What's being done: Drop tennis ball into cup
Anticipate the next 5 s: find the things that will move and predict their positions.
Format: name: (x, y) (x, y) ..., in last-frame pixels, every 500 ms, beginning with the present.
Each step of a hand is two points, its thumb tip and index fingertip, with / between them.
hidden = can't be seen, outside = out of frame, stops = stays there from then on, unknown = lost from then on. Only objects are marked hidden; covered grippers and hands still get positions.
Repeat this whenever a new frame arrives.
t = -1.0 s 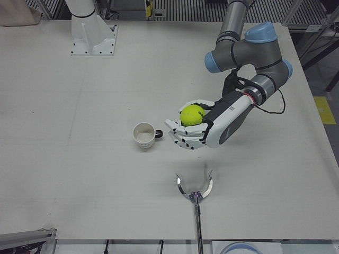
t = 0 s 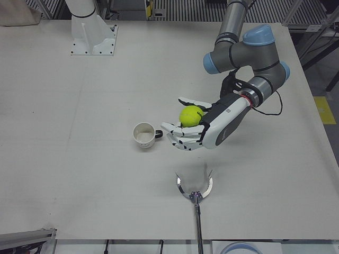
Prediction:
yellow tennis ball: (192, 117) (190, 117) (190, 116) (191, 117) (207, 125) (228, 134) (248, 144) (244, 147) (197, 137) (144, 124) (145, 129)
robot hand: (179, 98)/(161, 124) (178, 98)/(160, 123) (178, 98)/(160, 123) (179, 98)/(161, 124) (192, 106)/(180, 133) (209, 117)/(203, 146) (226, 127)/(227, 158) (221, 133)/(220, 162) (182, 121)/(170, 146) (138, 107)/(114, 128) (147, 114)/(126, 135)

